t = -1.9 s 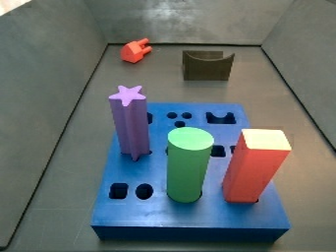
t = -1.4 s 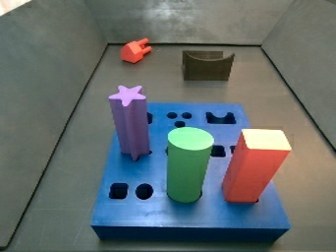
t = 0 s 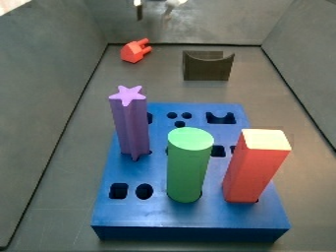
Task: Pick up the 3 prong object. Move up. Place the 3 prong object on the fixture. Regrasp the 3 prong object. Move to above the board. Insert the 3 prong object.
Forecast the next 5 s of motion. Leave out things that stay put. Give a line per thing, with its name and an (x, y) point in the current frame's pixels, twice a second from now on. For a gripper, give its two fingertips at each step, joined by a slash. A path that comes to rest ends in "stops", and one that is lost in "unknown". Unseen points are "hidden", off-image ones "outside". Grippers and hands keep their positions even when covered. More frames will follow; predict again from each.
red 3 prong object: (135, 51) (135, 51) (135, 51) (136, 51) (136, 52) (135, 51) (136, 49) (134, 34) (134, 24) (132, 8) (129, 0)
gripper: (162, 31)/(140, 23) (155, 42)/(134, 34) (147, 57)/(129, 47) (139, 60)/(128, 54) (138, 59)/(130, 55) (138, 59)/(130, 55) (139, 56)/(131, 52) (137, 43)/(129, 39) (138, 32)/(129, 28) (136, 15)/(127, 12) outside

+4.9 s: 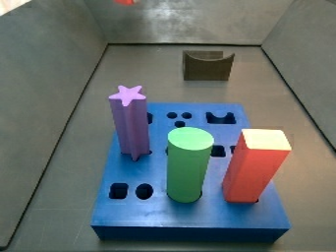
red 3 prong object: (128, 0) (134, 0) (150, 0) (165, 0) (181, 1) (193, 1) (204, 3) (213, 6) (209, 31) (209, 43) (209, 52)
gripper: outside outside outside outside (190, 4)/(174, 6) (202, 6)/(186, 7) (214, 6)/(198, 7) (222, 12)/(205, 12) (218, 39)/(203, 39) (217, 58)/(203, 58) (225, 59)/(194, 57)

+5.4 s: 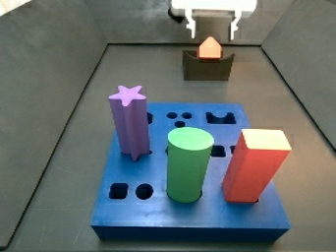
red 3 prong object: (209, 52) (209, 52) (209, 52) (209, 52) (209, 52) (209, 52) (209, 52) (209, 52) (209, 52) (209, 52) (217, 36)
gripper: (230, 42)/(197, 42) (235, 18)/(199, 17) (242, 2)/outside (241, 3)/outside (239, 2)/outside outside outside outside (226, 21)/(192, 20) (222, 42)/(191, 43) (222, 56)/(192, 57)

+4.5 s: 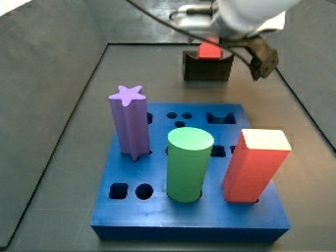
red 3 prong object: (209, 52) (217, 36) (224, 20) (231, 4) hidden hidden hidden hidden hidden hidden hidden
gripper: (222, 42)/(191, 43) (222, 56)/(192, 57) (221, 36)/(207, 37) (236, 5)/(221, 7) outside outside outside outside outside outside outside

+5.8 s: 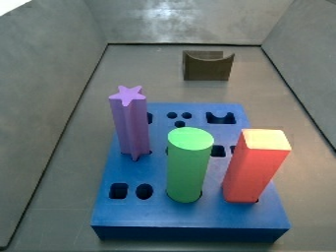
red 3 prong object: hidden hidden (163, 0) (162, 2) (162, 4) (161, 6) (159, 7) (157, 8) (154, 8) (155, 13) (160, 26)
gripper: outside outside outside outside outside outside outside outside outside outside (182, 21)/(152, 17)

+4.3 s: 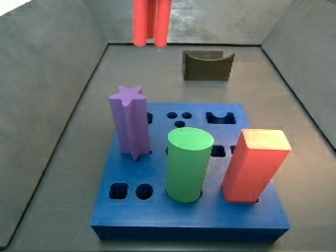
red 3 prong object: (152, 8) (158, 21) (164, 33) (161, 40) (158, 52) (161, 61) (169, 66) (179, 77) (178, 88) (187, 95) (182, 93)
gripper: outside outside (183, 35)/(155, 30) (177, 44)/(153, 35) (172, 52)/(153, 40) (175, 65)/(160, 51) (180, 74)/(169, 60) (189, 83)/(177, 71) (186, 94)/(176, 81) (196, 101)/(184, 88) (195, 98)/(184, 85)

